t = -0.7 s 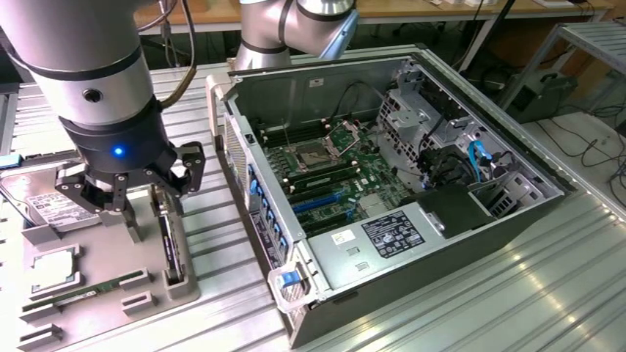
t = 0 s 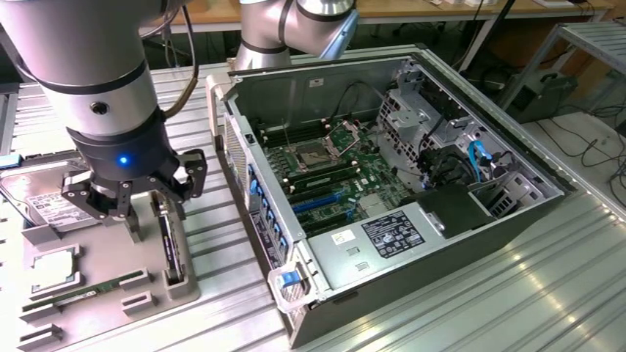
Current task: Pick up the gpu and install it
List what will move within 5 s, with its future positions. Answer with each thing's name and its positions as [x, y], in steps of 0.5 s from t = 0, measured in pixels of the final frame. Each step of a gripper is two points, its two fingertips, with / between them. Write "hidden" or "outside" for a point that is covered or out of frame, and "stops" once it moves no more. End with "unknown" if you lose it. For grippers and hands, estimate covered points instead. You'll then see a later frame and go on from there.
gripper: [180, 216]/[139, 226] [181, 219]/[140, 229] [182, 223]/[142, 233] [184, 228]/[144, 238] [185, 231]/[146, 242] [185, 232]/[147, 242] [186, 234]/[148, 244] stops

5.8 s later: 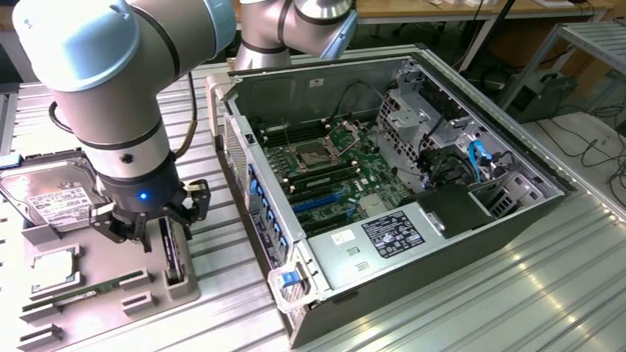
gripper: [187, 237]/[151, 247] [183, 240]/[156, 248] [181, 243]/[160, 249] [179, 244]/[164, 249] [178, 244]/[165, 248] [178, 244]/[165, 248] [178, 244]/[165, 248] [178, 244]/[165, 248] [178, 243]/[165, 247] [177, 241]/[164, 245] [176, 238]/[163, 242]

